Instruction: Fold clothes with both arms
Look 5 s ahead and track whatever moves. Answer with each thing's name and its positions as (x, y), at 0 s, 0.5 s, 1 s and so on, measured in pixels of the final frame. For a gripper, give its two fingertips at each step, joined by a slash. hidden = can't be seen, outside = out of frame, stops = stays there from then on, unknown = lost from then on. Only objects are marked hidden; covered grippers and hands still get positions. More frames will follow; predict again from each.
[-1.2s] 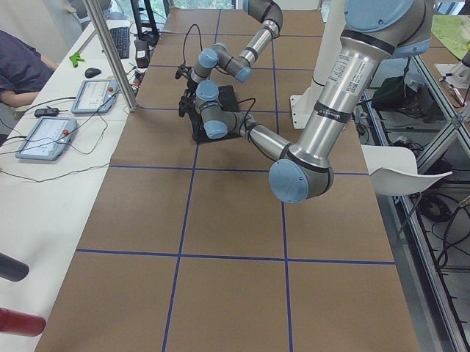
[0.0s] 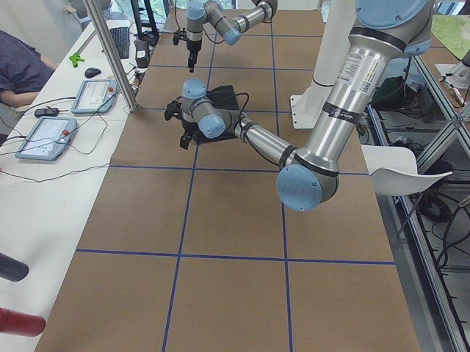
robot's left gripper: (185, 148)/(194, 134) (171, 180)/(183, 165) (171, 207)/(182, 188) (173, 225)/(184, 203) (181, 230)/(191, 207) (185, 230)/(195, 207) (186, 229)/(196, 206) (192, 242)/(201, 218) (204, 261)/(211, 234) (199, 259)/(209, 234) (214, 272)/(223, 246)
robot's right gripper: (192, 71)/(195, 63) (203, 46)/(203, 38) (215, 22)/(213, 14) (229, 3)/outside outside (233, 1)/outside stops

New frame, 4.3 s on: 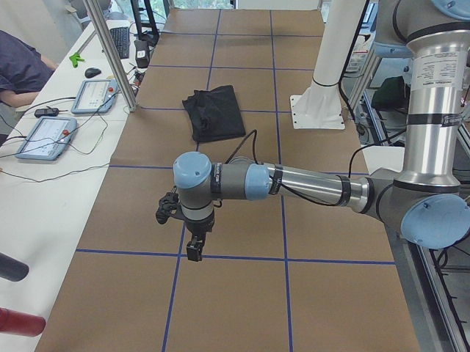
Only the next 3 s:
robot's left gripper: (199, 258)/(208, 232) (208, 269)/(218, 243) (218, 268)/(226, 241) (220, 265)/(225, 238) stops

